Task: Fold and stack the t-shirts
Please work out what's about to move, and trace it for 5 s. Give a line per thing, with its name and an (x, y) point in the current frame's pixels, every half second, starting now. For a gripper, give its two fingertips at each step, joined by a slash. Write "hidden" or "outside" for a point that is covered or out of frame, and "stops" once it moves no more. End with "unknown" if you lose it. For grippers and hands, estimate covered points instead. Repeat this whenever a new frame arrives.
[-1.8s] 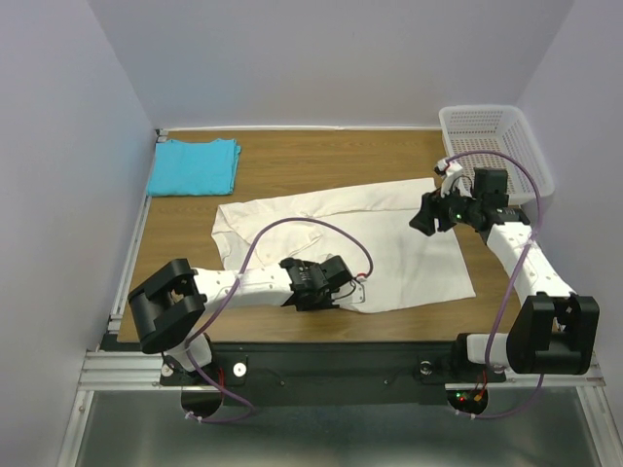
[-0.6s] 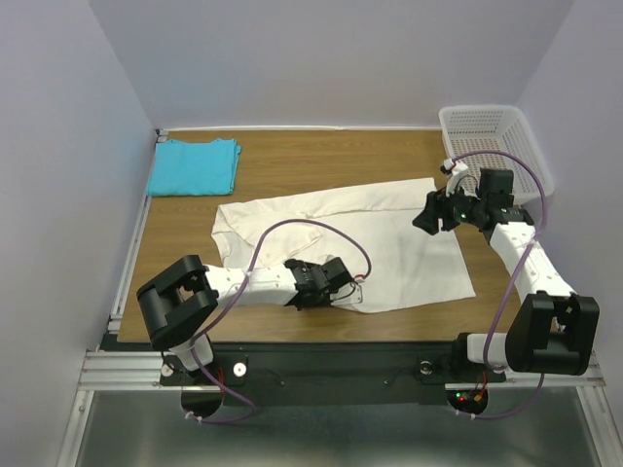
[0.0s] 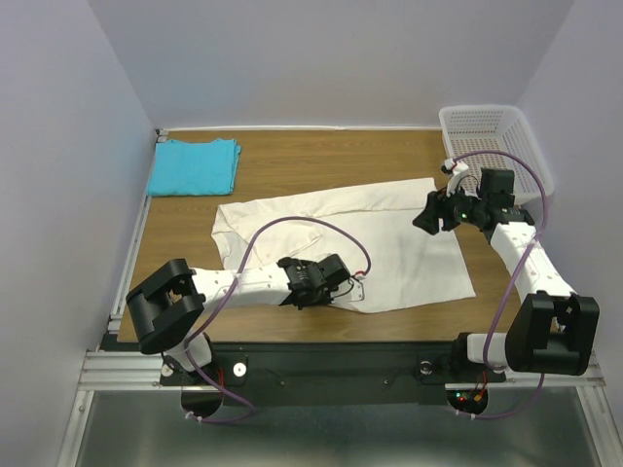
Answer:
robot's left gripper: (306, 289)/(306, 294) (305, 287)/(305, 287) (300, 266)/(300, 266) (291, 266)/(291, 266) (287, 262)/(287, 262) (283, 255)/(283, 255) (281, 259)/(281, 259) (283, 258)/(283, 258) (281, 258)/(281, 258) (260, 250)/(260, 250) (251, 249)/(251, 249)
robot's right gripper: (413, 221)/(428, 213) (414, 227)/(432, 215) (446, 285)/(451, 263) (467, 310)/(466, 289) (463, 299)/(463, 297) (464, 296)/(465, 284) (467, 310)/(468, 292) (466, 299)/(466, 297) (467, 284)/(467, 284) (458, 270)/(458, 270) (456, 266)/(456, 266)

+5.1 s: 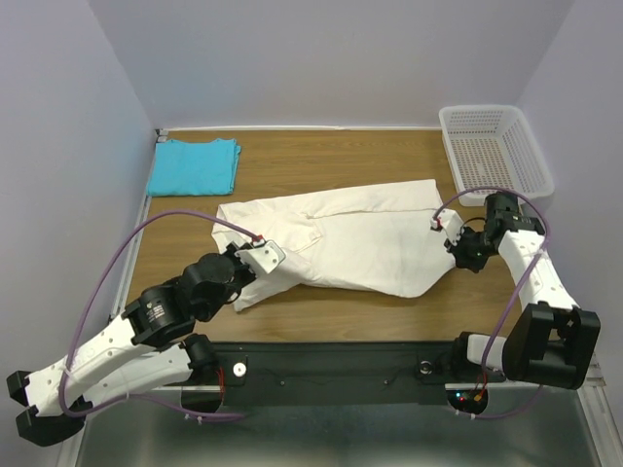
robot's left gripper: (249, 250)/(249, 250) (252, 256)/(252, 256) (252, 256)/(252, 256) (242, 249)/(242, 249) (243, 233)/(243, 233) (246, 222)/(246, 222) (246, 214)/(246, 214) stops
robot's right gripper: (458, 265)/(458, 265) (449, 263)/(449, 263) (446, 252)/(446, 252) (448, 249)/(448, 249) (450, 246)/(450, 246) (453, 244)/(453, 244) (453, 241)/(453, 241) (451, 239)/(451, 239) (450, 235)/(450, 235) (448, 236)/(451, 234) (454, 221)/(459, 219)

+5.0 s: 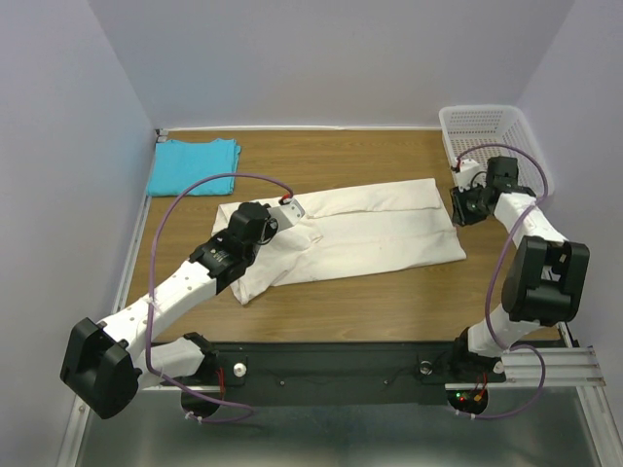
robot's left gripper: (250, 216)/(250, 216) (251, 216)/(251, 216) (253, 214)/(253, 214) (253, 214)/(253, 214) (254, 212)/(254, 212) (255, 208)/(255, 208) (263, 197)/(263, 197) (272, 194)/(272, 194) (283, 188)/(283, 188) (288, 188)/(288, 188) (293, 185)/(293, 185)
robot's right gripper: (454, 221)/(459, 219) (437, 229)/(439, 228) (355, 249)/(356, 248) (312, 269)/(313, 269) (313, 275)/(313, 274) stops

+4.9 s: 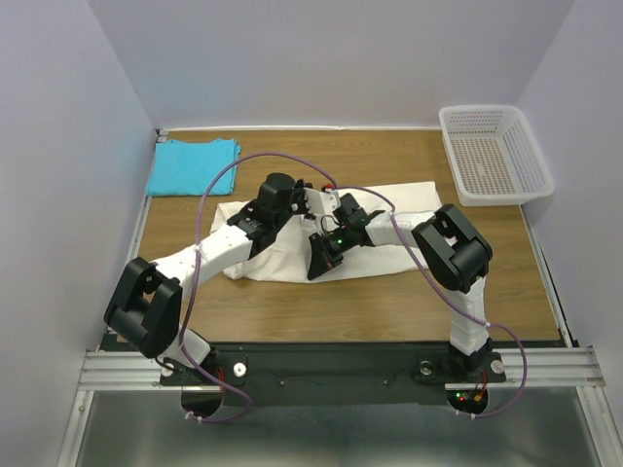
robot's left gripper: (292, 184)/(292, 184) (293, 188)/(293, 188) (292, 188)/(292, 188) (280, 175)/(285, 182) (262, 205)/(280, 208) (241, 293)/(259, 281) (233, 287)/(246, 277) (234, 280)/(239, 276) (236, 273)/(238, 272) (244, 274)/(245, 273) (236, 270)/(238, 270)

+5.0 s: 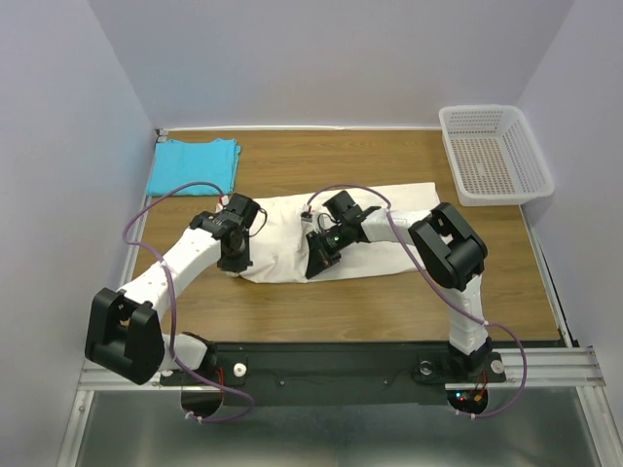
robot's left gripper: (236, 270)/(238, 270) (225, 276)/(233, 276) (195, 265)/(219, 256) (202, 273)/(214, 261) (213, 274)/(223, 265) (218, 274)/(226, 267) (228, 271)/(228, 271) (209, 261)/(209, 261) (203, 267)/(206, 266) (211, 259)/(221, 255) (218, 285)/(228, 281)

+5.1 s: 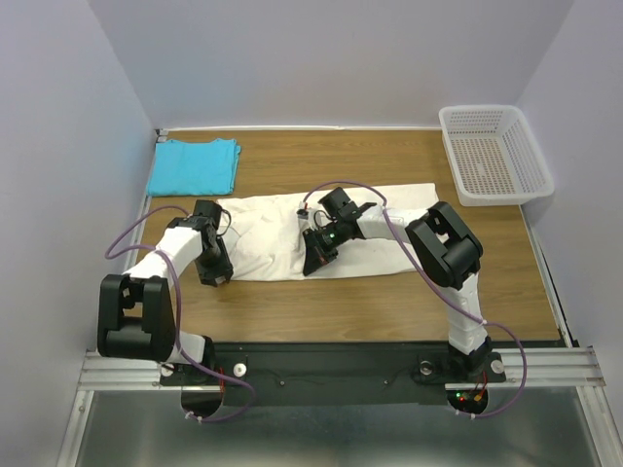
robot's left gripper: (217, 284)/(227, 281) (215, 276)/(224, 274) (216, 272)/(216, 272) (213, 274)/(213, 274) (201, 268)/(213, 265) (210, 273)/(219, 270) (213, 275)/(213, 275) (207, 269)/(207, 269) (220, 250)/(225, 248) (218, 259)/(223, 257) (219, 266)/(223, 266)

